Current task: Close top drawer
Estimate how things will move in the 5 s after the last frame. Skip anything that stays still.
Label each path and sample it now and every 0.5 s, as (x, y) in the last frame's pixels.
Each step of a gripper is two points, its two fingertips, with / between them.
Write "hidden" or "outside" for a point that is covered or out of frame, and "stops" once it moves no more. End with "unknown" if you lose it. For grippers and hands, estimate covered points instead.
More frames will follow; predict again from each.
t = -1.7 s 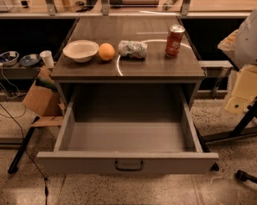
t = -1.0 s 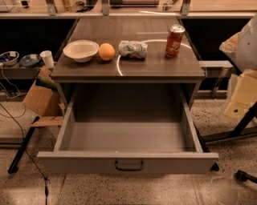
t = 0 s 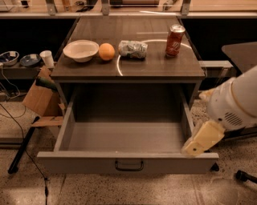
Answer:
gray drawer with black handle: (128, 127) (128, 127) (128, 127) (128, 127) (128, 127) (128, 127) (128, 127) (128, 127) (128, 127) (128, 126) (128, 121)
white gripper with yellow fingers: (184, 153)/(200, 96) (175, 167)/(193, 114) (170, 173)/(188, 128) (169, 175)/(183, 140) (167, 176)/(178, 151) (164, 174)/(172, 157) (161, 173)/(165, 163) (158, 172)/(160, 168) (156, 172)/(157, 168) (154, 168)/(155, 164) (151, 176)/(156, 152)

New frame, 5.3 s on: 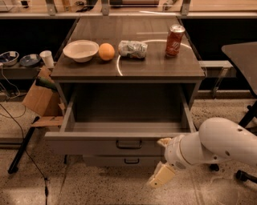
gray drawer with black handle: (128, 116) (128, 109) (128, 107) (128, 107) (128, 107) (128, 107) (128, 107) (128, 107) (128, 107) (128, 107) (128, 105)
white gripper with yellow fingers: (149, 185)/(158, 142) (140, 173)/(151, 125) (131, 161)/(141, 114) (129, 155)/(138, 115) (132, 144)/(139, 123) (142, 136)/(144, 128) (143, 135)/(145, 131) (142, 136)/(144, 132) (145, 138)/(146, 134) (147, 136)/(149, 132) (147, 131)/(149, 127)

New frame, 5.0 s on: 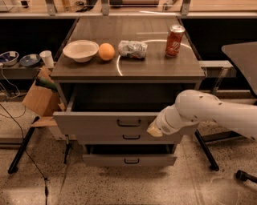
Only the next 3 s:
gray drawer with black handle: (128, 105) (128, 102) (128, 100) (128, 97) (128, 96) stops
white gripper with yellow fingers: (147, 131)/(149, 127) (144, 128)/(147, 121) (141, 129)/(145, 118) (141, 142)/(153, 111) (140, 148)/(154, 111) (138, 144)/(152, 108) (136, 141)/(151, 106)

